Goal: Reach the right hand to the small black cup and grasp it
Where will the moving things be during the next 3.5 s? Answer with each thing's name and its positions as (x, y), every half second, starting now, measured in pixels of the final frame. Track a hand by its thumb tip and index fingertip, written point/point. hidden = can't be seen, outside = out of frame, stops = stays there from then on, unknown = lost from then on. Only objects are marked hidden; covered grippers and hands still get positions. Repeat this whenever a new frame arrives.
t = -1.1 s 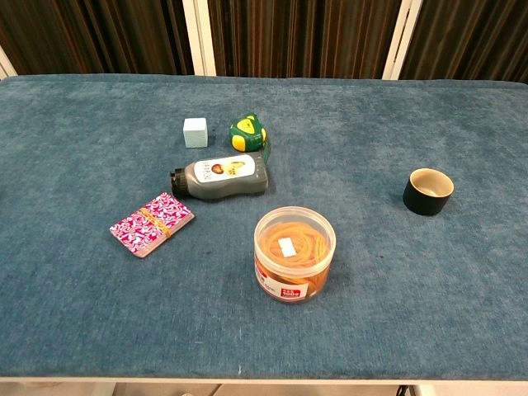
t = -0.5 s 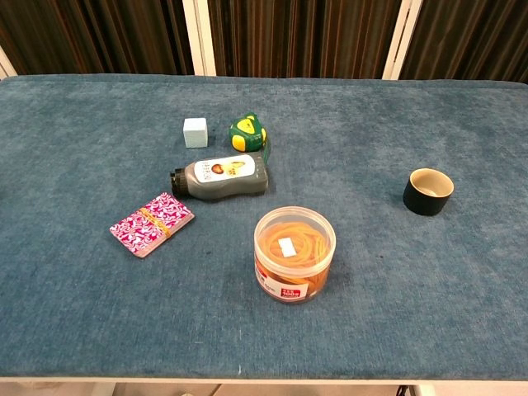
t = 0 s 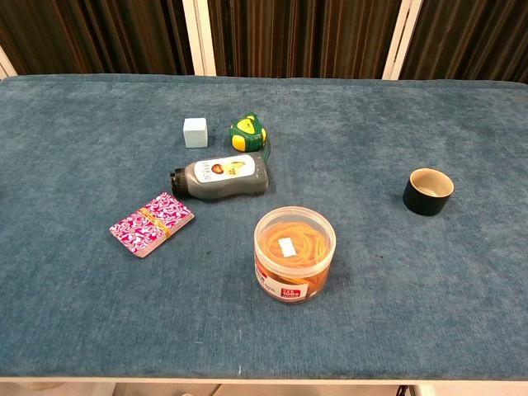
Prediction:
small black cup: (428, 191) (428, 191) (428, 191) (428, 191) (426, 190) (427, 179) (424, 121) (414, 49)
right robot hand: outside (524, 205)/(500, 134) (476, 212)/(452, 155) (447, 215)/(424, 167) (431, 212)/(412, 172) (428, 202)/(412, 163) (423, 146)/(409, 101) (410, 78)/(401, 24)

